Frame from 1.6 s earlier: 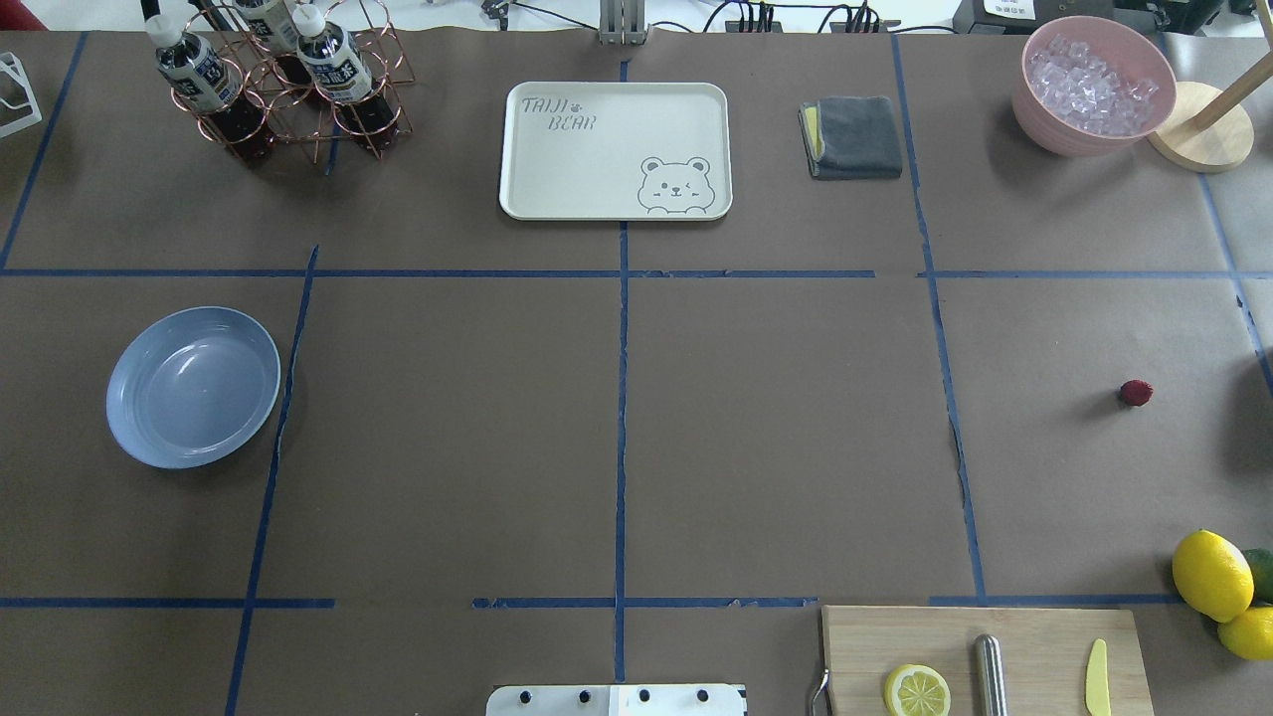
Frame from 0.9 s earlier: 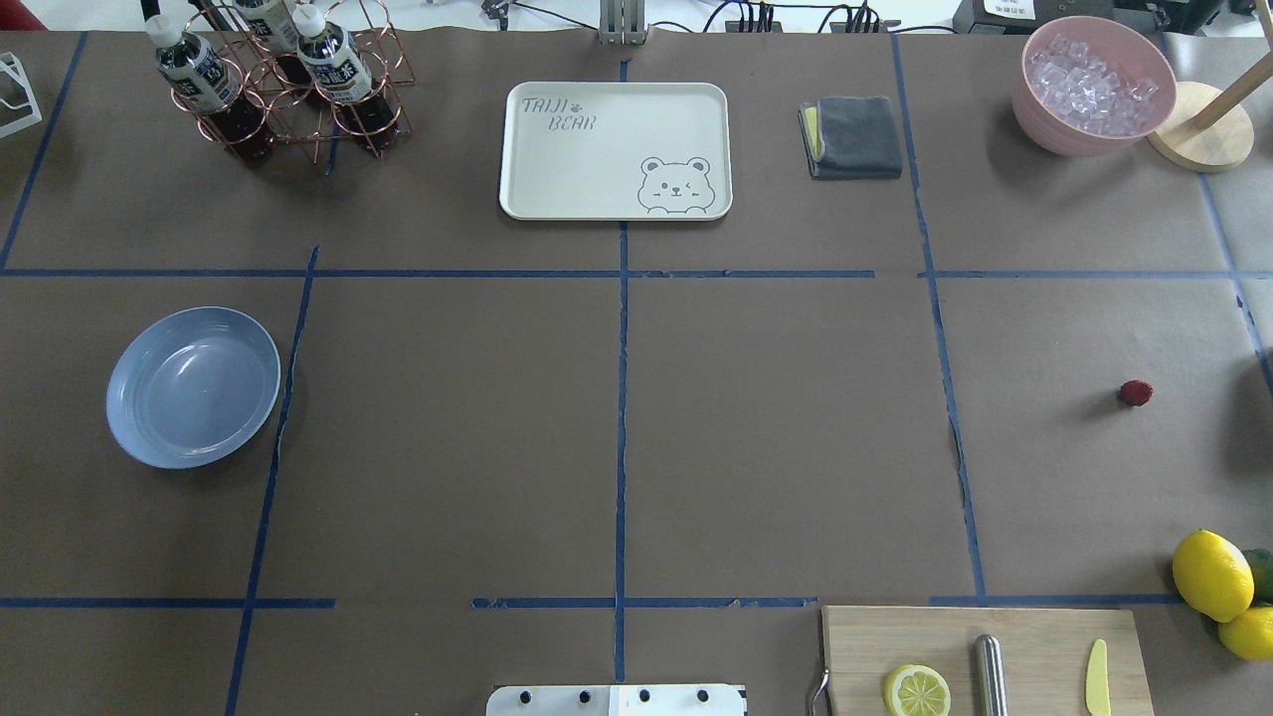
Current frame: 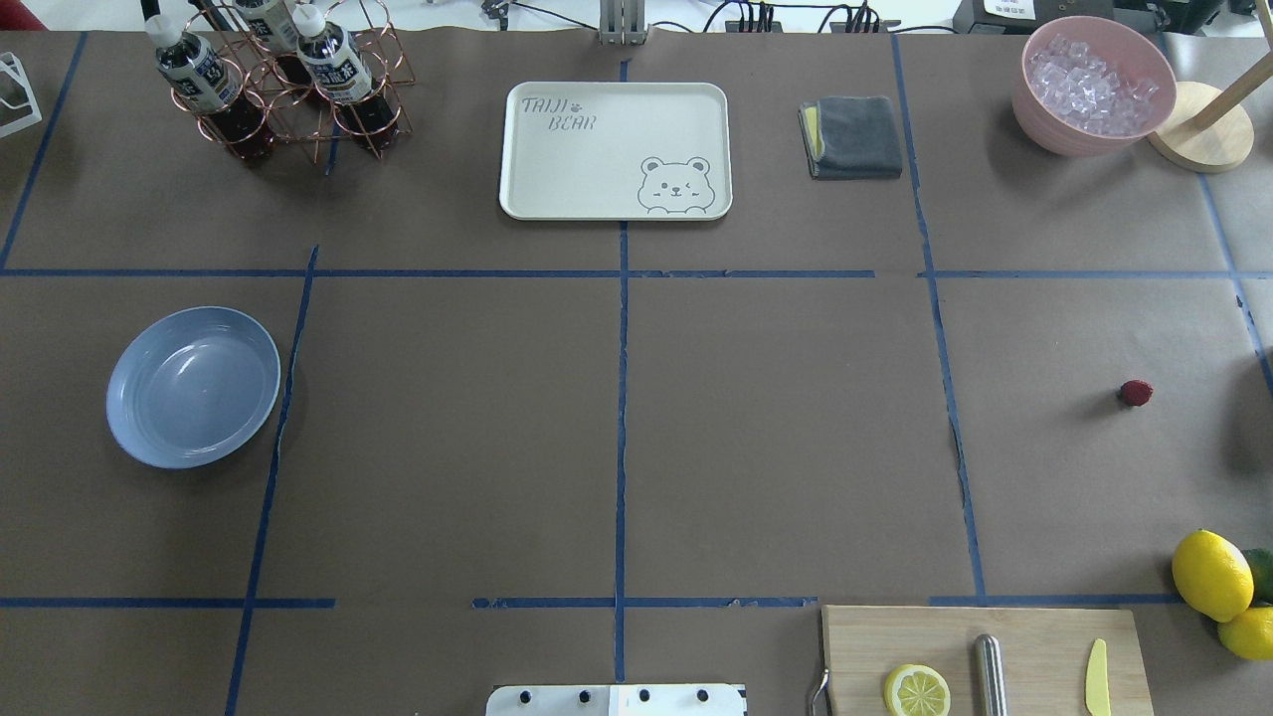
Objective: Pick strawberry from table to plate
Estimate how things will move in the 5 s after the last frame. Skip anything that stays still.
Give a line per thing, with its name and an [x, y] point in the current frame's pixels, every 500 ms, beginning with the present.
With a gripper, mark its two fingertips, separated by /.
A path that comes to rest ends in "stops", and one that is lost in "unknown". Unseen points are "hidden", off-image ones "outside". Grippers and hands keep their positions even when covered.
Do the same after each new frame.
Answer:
blue plate: [193, 386] [193, 386] [193, 386] [195, 386] [204, 389] [239, 378] [303, 352] [501, 357] [606, 400] [626, 411] [625, 412]
robot's left gripper: outside outside outside/[31, 314] [81, 339]/[126, 350] [131, 368]/[163, 374] [159, 371]/[165, 372] [217, 336]/[219, 336] [426, 334]/[428, 334] [542, 388]/[545, 389] [535, 391]/[558, 393] [415, 313]/[479, 326]

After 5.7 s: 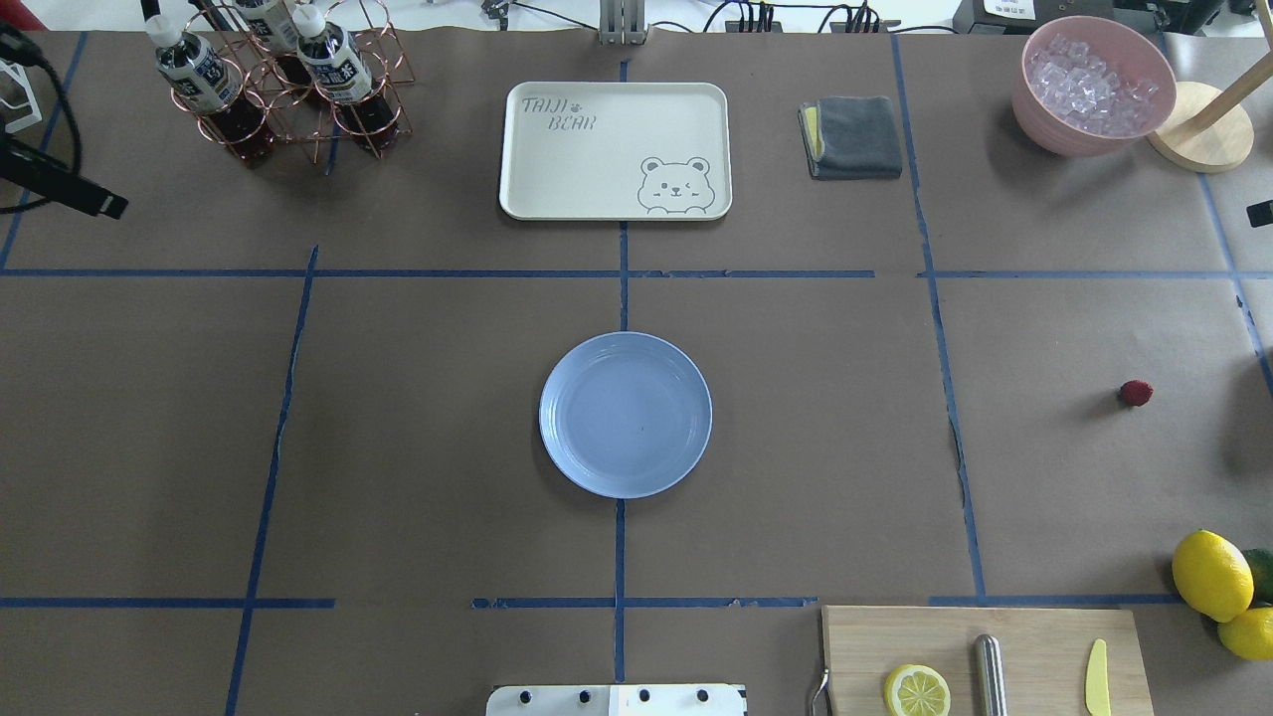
red strawberry: [1134, 394] [1134, 394] [1134, 394] [1134, 394] [1134, 394] hidden hidden hidden [857, 314] hidden hidden
robot's left gripper: [60, 175]/[124, 210] outside outside outside outside outside outside outside outside outside outside
robot's right gripper: [1256, 217]/outside [1228, 226]/outside [1153, 256]/[1220, 238] [1122, 336]/[1190, 315] [1114, 379]/[1182, 356] [1112, 393]/[1178, 370] [1114, 394]/[1164, 376] [1101, 382]/[1123, 374] [923, 324]/[948, 320] [698, 319]/[725, 318] [614, 376]/[640, 375]

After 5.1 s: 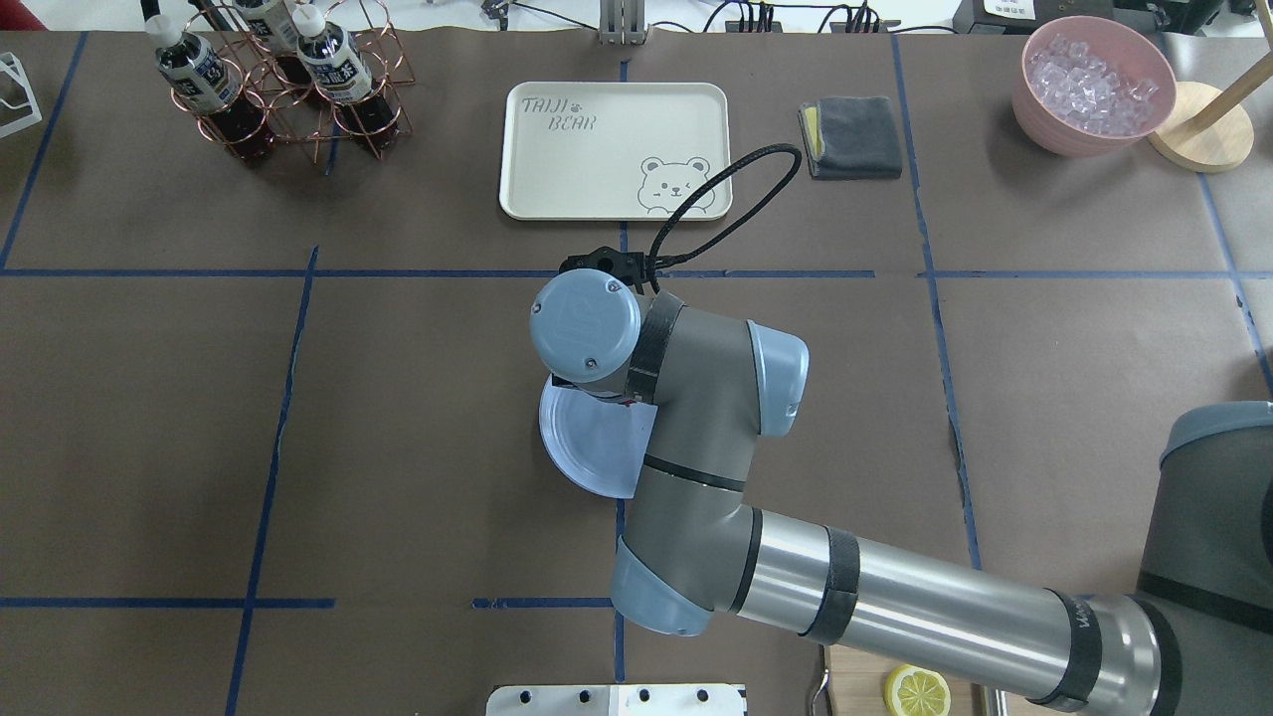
robot's right gripper: [611, 383]/[637, 382] [611, 399]/[638, 398] [592, 372]/[664, 369] [771, 231]/[847, 216] [1153, 176]/[1230, 152] outside outside outside outside outside outside

